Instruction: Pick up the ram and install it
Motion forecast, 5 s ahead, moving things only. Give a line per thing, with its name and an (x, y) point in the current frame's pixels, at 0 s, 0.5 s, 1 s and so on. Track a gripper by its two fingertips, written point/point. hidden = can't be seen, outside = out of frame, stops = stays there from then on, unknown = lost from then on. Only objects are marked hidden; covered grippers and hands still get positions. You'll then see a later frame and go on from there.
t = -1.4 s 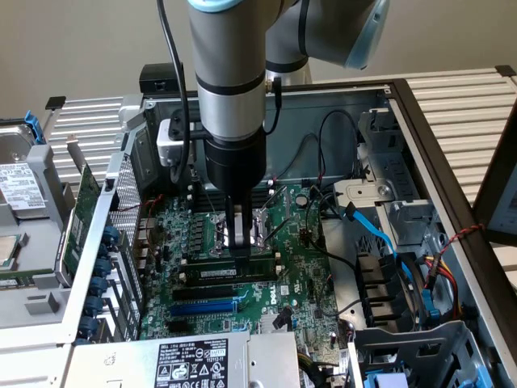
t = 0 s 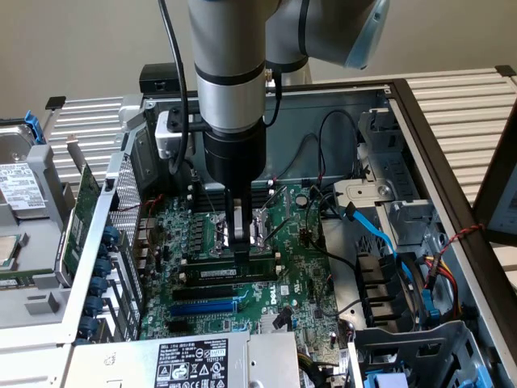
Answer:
black robot gripper: (242, 264)/(242, 260) (240, 263)/(240, 259) (239, 261)/(239, 258) (238, 260)/(238, 256) (237, 259)/(237, 255) (235, 258)/(235, 255) (234, 258)/(234, 255) stops

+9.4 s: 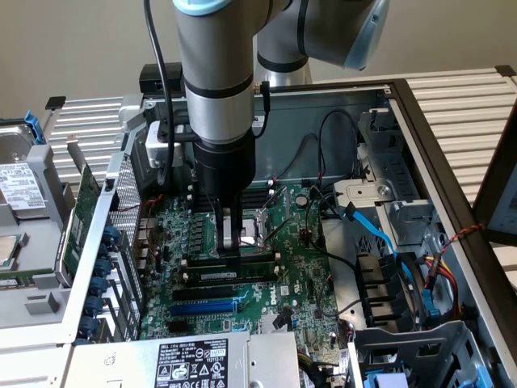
black robot gripper: (233, 268)/(233, 264) (233, 268)/(233, 264) (233, 264)/(233, 261) (232, 255)/(232, 252) stops

